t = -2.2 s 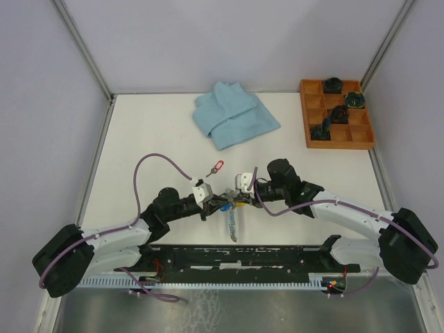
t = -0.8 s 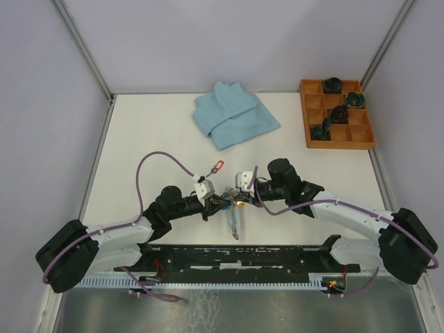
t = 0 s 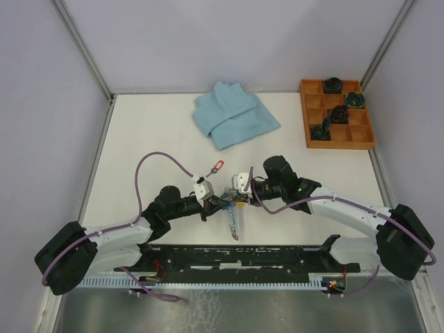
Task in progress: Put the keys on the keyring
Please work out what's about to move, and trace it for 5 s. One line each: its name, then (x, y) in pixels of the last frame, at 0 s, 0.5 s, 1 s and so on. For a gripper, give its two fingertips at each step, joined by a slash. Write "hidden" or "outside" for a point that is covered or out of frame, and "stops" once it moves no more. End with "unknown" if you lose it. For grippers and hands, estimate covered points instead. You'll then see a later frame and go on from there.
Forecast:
large keyring with blue handle: (232, 214) (231, 213) (232, 213) (231, 212) (228, 211) (224, 208) (214, 200) (211, 191) (214, 195) (223, 201) (234, 207)
key with red tag: (216, 168) (216, 168) (216, 168) (216, 168) (216, 168) (216, 168) (215, 168) (215, 170) (234, 174) (251, 185) (262, 196)
key with yellow tag: (239, 203) (238, 201) (238, 201) (238, 201) (239, 201) (235, 197) hidden hidden hidden hidden (220, 187)
robot's left gripper: (229, 203)/(229, 203) (228, 202)/(228, 203) (228, 197)/(229, 200) (231, 200)/(231, 200) (228, 198)/(228, 198) (224, 198)/(224, 198) (209, 187)/(209, 187) (202, 179)/(202, 179) (204, 182)/(204, 182) (219, 196)/(219, 196) (223, 203)/(223, 203)
robot's right gripper: (232, 200)/(232, 200) (231, 200)/(231, 200) (233, 198)/(233, 198) (231, 198)/(231, 198) (236, 194)/(236, 184) (233, 189)/(239, 174) (220, 162)/(230, 150) (214, 166)/(220, 161) (233, 169)/(234, 168) (258, 187)/(264, 184) (258, 188)/(262, 185)

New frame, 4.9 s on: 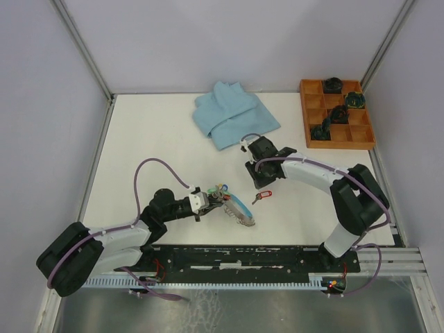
key with red tag: (262, 196) (259, 197) (263, 189) (254, 189) (259, 192) (259, 192) (259, 192) (259, 192) (259, 192) (257, 192) (251, 191)
robot's right gripper: (257, 186)/(262, 184) (259, 192)/(261, 191) (262, 182)/(262, 182) (258, 182)/(258, 182) (254, 186)/(258, 183) (255, 180)/(261, 177) (257, 187)/(261, 186) (256, 187)/(260, 186) (256, 187)/(258, 186) (257, 187)/(257, 187) (253, 182)/(253, 182)

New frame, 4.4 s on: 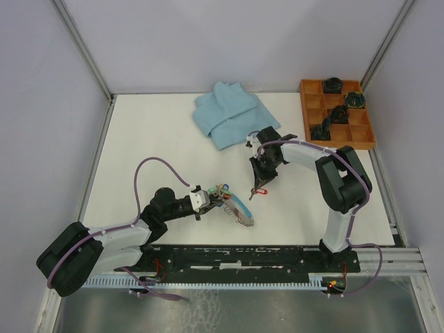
large keyring with blue handle: (234, 206) (233, 206) (234, 209) (237, 214) stops
key with red tag: (258, 192) (252, 191) (248, 191) hidden hidden hidden hidden hidden hidden (233, 210) hidden
robot's right gripper: (257, 187)/(257, 187) (254, 181)/(254, 181) (245, 194)/(245, 194) (240, 202)/(240, 202) (236, 205)/(236, 205) (234, 206)/(234, 206) (234, 206)/(234, 206) (233, 206)/(233, 206) (233, 206)/(233, 206) (232, 206)/(232, 206) (230, 205)/(230, 205)

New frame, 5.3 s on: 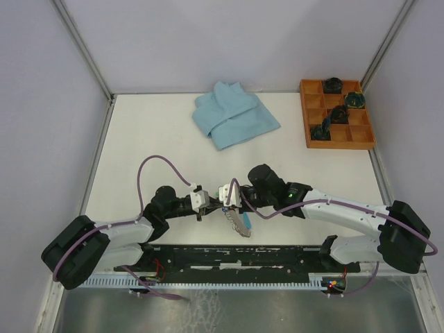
large keyring with blue handle: (236, 216) (234, 215) (227, 211) (230, 213) (231, 215) (231, 216) (232, 215) (234, 213) (233, 212) (234, 213) (234, 217)
robot's left gripper: (226, 204)/(226, 204) (224, 199)/(224, 199) (223, 193)/(223, 193) (219, 187)/(222, 191) (228, 194)/(230, 200) (233, 199)/(233, 203) (235, 199)/(235, 199) (231, 196)/(231, 196) (231, 195)/(231, 195) (230, 195)/(230, 196) (230, 197)/(231, 202)
robot's right gripper: (229, 205)/(229, 205) (229, 202)/(229, 202) (228, 197)/(228, 197) (234, 196)/(234, 196) stops

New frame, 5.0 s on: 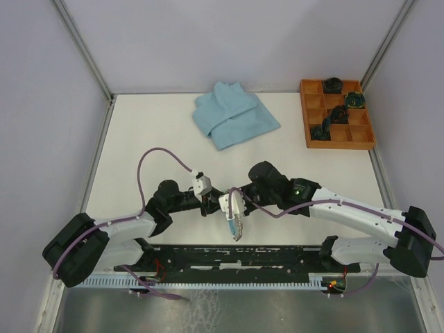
large keyring with blue handle: (234, 216) (230, 218) (231, 219) (233, 217) (233, 215) (231, 213) (229, 211) (232, 201) (237, 194) stops
robot's left gripper: (230, 197)/(231, 202) (233, 199)/(234, 203) (235, 201)/(235, 203) (235, 200)/(235, 200) (232, 198)/(232, 198) (231, 198)/(231, 198) (229, 194)/(229, 194) (229, 184)/(229, 184) (241, 171)/(242, 173) (209, 152)/(228, 157) (171, 161)/(195, 163)
robot's right gripper: (235, 197)/(235, 197) (236, 199)/(236, 199) (236, 199)/(236, 199) (238, 197)/(238, 197) (238, 199)/(238, 199) (236, 198)/(236, 198) (242, 201)/(242, 196) (252, 185)/(267, 165) (273, 177)/(298, 166) (291, 176)/(318, 173) (307, 176)/(336, 175)

